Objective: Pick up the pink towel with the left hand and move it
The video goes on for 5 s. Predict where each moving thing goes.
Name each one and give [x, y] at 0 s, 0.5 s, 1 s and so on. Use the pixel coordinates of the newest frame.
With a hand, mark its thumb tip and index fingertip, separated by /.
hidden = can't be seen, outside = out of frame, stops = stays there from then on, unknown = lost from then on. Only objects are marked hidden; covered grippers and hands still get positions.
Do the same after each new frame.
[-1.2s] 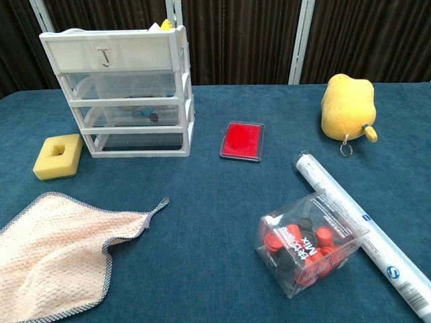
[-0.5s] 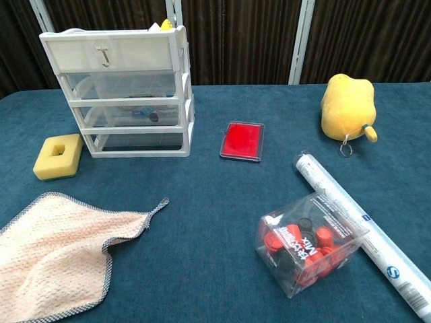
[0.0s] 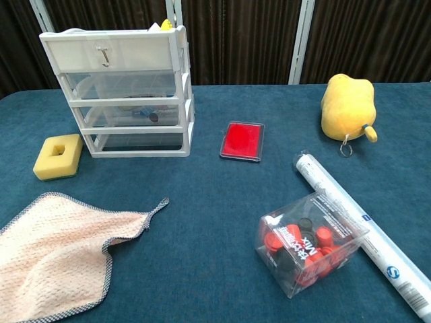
pink towel: [53, 254] [53, 254] [53, 254] [55, 251] [55, 222] [51, 156] [39, 105] [10, 87] [8, 64] [9, 58] [9, 51]
left robot hand: outside outside [16, 290]/[41, 215] [41, 269]/[49, 224] [44, 208]/[36, 198] [40, 136]/[31, 125] [33, 87]/[24, 75] outside outside outside outside

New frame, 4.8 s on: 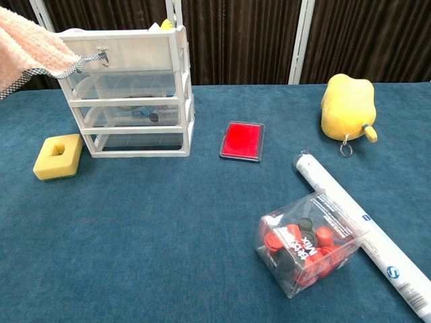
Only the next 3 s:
pink towel: [9, 50] [9, 54] [10, 61] [11, 72] [20, 93] [67, 143] [113, 175]
left robot hand: outside outside outside outside outside [41, 132]/[54, 85] [45, 145]/[55, 57]

